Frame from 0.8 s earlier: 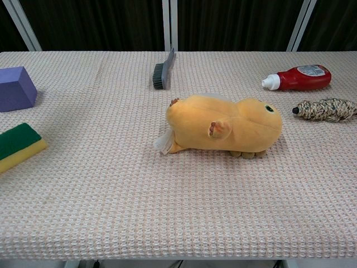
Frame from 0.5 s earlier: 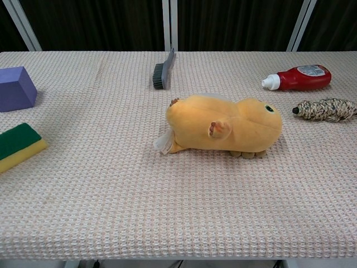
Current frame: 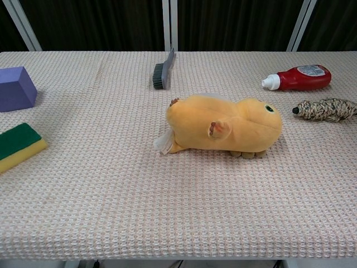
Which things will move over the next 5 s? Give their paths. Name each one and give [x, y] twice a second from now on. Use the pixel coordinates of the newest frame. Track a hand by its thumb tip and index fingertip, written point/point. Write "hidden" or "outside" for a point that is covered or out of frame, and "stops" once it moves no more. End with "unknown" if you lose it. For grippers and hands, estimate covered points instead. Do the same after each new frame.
five-fingered robot hand: outside [207, 18]/[176, 0] [169, 68]/[136, 38] [176, 95]/[148, 72] [182, 112]/[159, 95] [185, 115]/[168, 102] [183, 112]/[175, 102] [181, 113]/[167, 103] [182, 112]/[172, 102] [183, 110]/[167, 96] [233, 78]/[208, 47]

